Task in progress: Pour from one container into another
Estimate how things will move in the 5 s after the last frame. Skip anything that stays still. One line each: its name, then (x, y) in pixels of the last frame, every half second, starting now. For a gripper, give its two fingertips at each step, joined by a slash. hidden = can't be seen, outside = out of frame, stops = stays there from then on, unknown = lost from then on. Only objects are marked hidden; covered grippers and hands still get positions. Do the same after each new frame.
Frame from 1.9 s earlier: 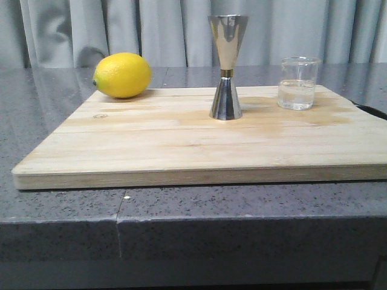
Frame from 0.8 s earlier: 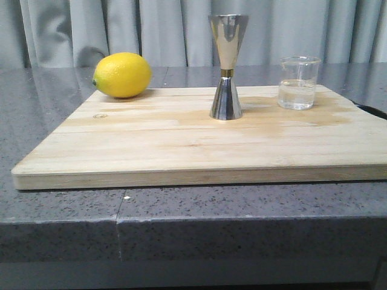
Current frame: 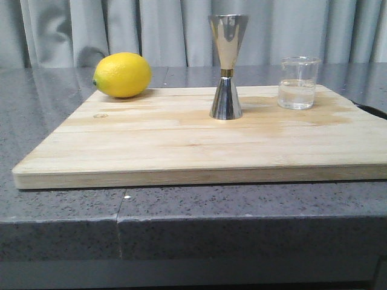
steel double-cone jigger: (227, 67) (227, 67) (227, 67) (227, 67) (227, 67) (228, 67) (229, 66) (240, 37) (238, 10) (236, 0) (237, 0)
robot's left gripper: outside outside (152, 60)/(182, 57) (196, 74)/(222, 78) (223, 71)/(248, 74) (235, 77)/(258, 80) (242, 78)/(250, 78) (260, 54)/(266, 53) outside outside outside
robot's right gripper: outside outside outside outside outside outside outside outside (336, 53)/(380, 51) (296, 69)/(337, 66) (279, 88)/(316, 85)

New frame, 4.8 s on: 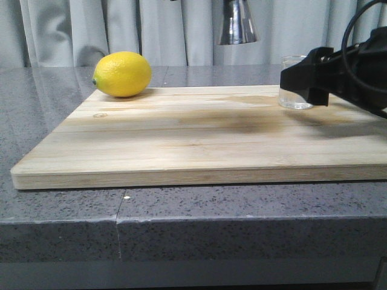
small glass beaker: (298, 83) (298, 83) (298, 83) (300, 82) (303, 44) hidden hidden hidden hidden hidden hidden
robot's left gripper: outside outside outside outside outside (258, 6)/(263, 2) outside stops
robot's right gripper: (285, 81)/(324, 78) (271, 86)/(307, 83) (262, 86)/(297, 83) (268, 85)/(291, 83) (272, 25)/(296, 18) outside outside outside outside outside outside

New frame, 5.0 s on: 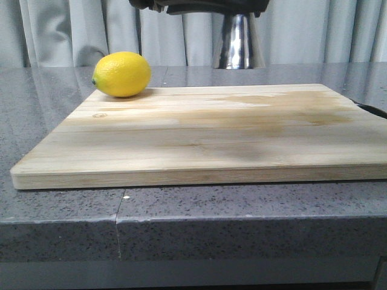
steel double-cone jigger: (239, 0) (239, 0) (239, 0) (238, 0) (238, 0) (237, 2) (236, 6) (235, 8) stops
small glass beaker: hidden hidden hidden hidden hidden hidden (292, 60) (292, 70) (294, 77) stops
robot's left gripper: outside outside outside outside outside outside (265, 6)/(269, 1) stops
robot's right gripper: outside outside outside outside outside outside (267, 58)/(290, 52) (264, 74)/(286, 69) (266, 83)/(289, 79) (262, 84)/(293, 78) (261, 58)/(298, 51)

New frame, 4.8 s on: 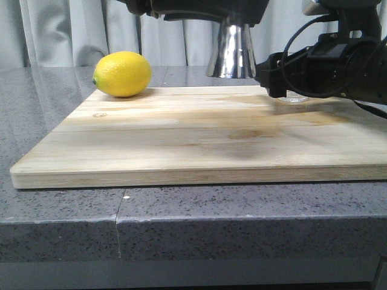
steel double-cone jigger: (235, 8) (233, 11) (206, 29) (179, 50) (180, 61) (180, 67) (180, 69) stops
robot's left gripper: (264, 7)/(268, 2) (262, 10)/(266, 6) (228, 17)/(232, 16) (196, 60)/(199, 60) (199, 71)/(201, 71) (199, 81)/(201, 82) (198, 82)/(200, 83) (198, 82)/(200, 83) (198, 82)/(200, 83) (196, 90)/(198, 93) (196, 91)/(198, 95)
robot's right gripper: (259, 72)/(296, 65) outside outside stops

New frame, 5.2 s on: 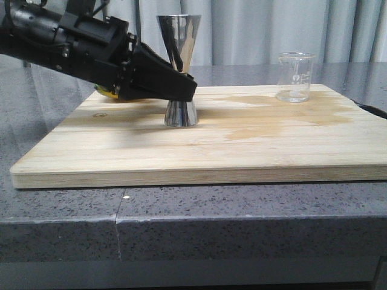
robot's left gripper: (195, 87)/(197, 91) (192, 75)/(194, 80) (179, 75)/(180, 79) (173, 82)/(173, 86) (136, 47)/(135, 51) outside outside stops

